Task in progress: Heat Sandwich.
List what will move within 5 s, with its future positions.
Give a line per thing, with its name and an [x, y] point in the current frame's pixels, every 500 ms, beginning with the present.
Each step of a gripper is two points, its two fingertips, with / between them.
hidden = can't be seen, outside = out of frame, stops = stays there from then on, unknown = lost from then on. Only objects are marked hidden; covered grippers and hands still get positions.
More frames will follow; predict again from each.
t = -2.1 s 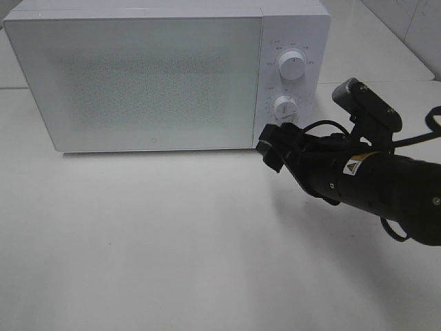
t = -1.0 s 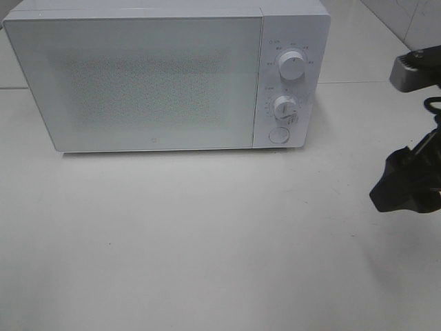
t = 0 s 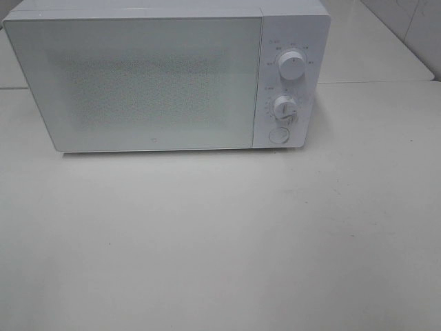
black gripper: outside outside outside outside outside outside [417, 63]/[422, 51] [392, 69]/[397, 59] [363, 99]/[367, 89] [319, 136]/[325, 130] [299, 145]/[306, 140]

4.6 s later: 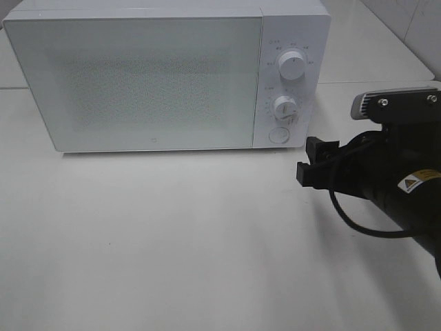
black gripper: [307, 146]/[314, 141] [297, 144]/[303, 140] [297, 140]/[302, 137] [312, 134]/[313, 129] [313, 153]/[313, 147] [312, 175]/[312, 169] [298, 166]/[298, 160] [287, 154]/[287, 148] [283, 145]/[283, 140] [279, 136]/[279, 131] [277, 135]/[277, 130]

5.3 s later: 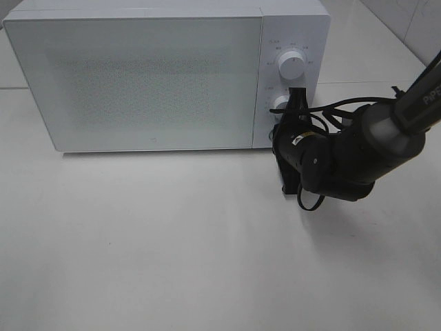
white microwave door: [145, 87] [126, 110] [93, 147] [78, 153] [68, 157] stops
black gripper: [276, 135]/[276, 130] [276, 135]/[276, 130] [276, 135]/[276, 130] [276, 135]/[276, 129] [277, 137]/[276, 132] [279, 145]/[278, 140] [279, 157]/[277, 153] [277, 186]/[273, 182] [292, 213]/[287, 207] [315, 195]/[310, 191] [328, 192]/[324, 187]

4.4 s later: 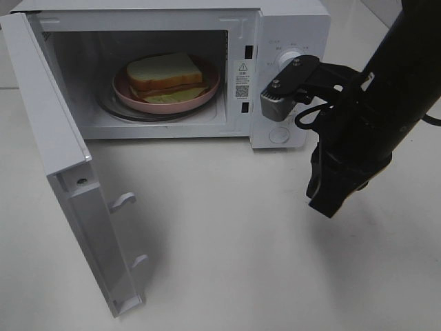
black gripper: [314, 196]/[308, 192] [326, 193]/[322, 188] [339, 190]/[337, 184] [321, 181]/[320, 174] [294, 170]/[295, 161] [268, 160]/[271, 149] [236, 148]/[239, 136] [203, 137]/[205, 123] [182, 130]/[183, 114] [170, 130]/[172, 105] [173, 124]/[174, 105]

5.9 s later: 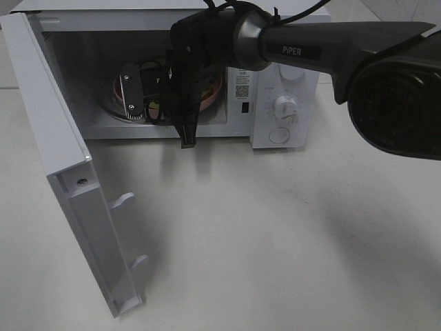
pink plate: [168, 88] [169, 88] [168, 91] [165, 93] [160, 93] [178, 105] [205, 120] [241, 136] [279, 151] [325, 160] [376, 164]
sandwich: [169, 79] [169, 80] [169, 84] [165, 87] [159, 86] [176, 98] [203, 112] [239, 127] [280, 141] [329, 149] [379, 154]
black gripper: [178, 113]/[178, 104] [180, 113]/[180, 106] [186, 116]/[186, 109] [190, 120]/[189, 113] [193, 119]/[191, 112] [216, 133]/[214, 126] [249, 151]/[247, 143] [292, 172]/[289, 163] [334, 198]/[333, 186] [377, 217]/[377, 205] [422, 228]/[422, 217]

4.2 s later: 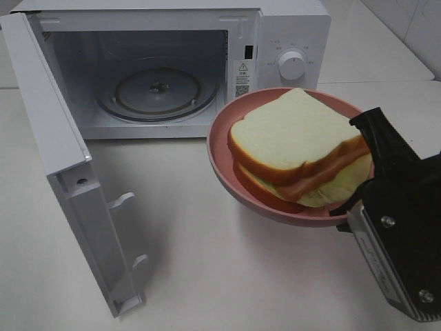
pink plate: [295, 157] [345, 162] [392, 162] [429, 166] [440, 162] hidden hidden hidden [440, 217] stops
sandwich: [298, 147] [349, 151] [396, 151] [431, 152] hidden hidden hidden hidden hidden [440, 211] [440, 211]
black gripper: [351, 210]/[350, 197] [395, 221]/[395, 210] [429, 225]/[429, 214] [440, 226]/[440, 215] outside [440, 228]/[440, 218] [440, 228]/[440, 218] [440, 221]/[440, 212] [419, 221]/[425, 214] [411, 228]/[418, 220] [405, 231]/[416, 222]

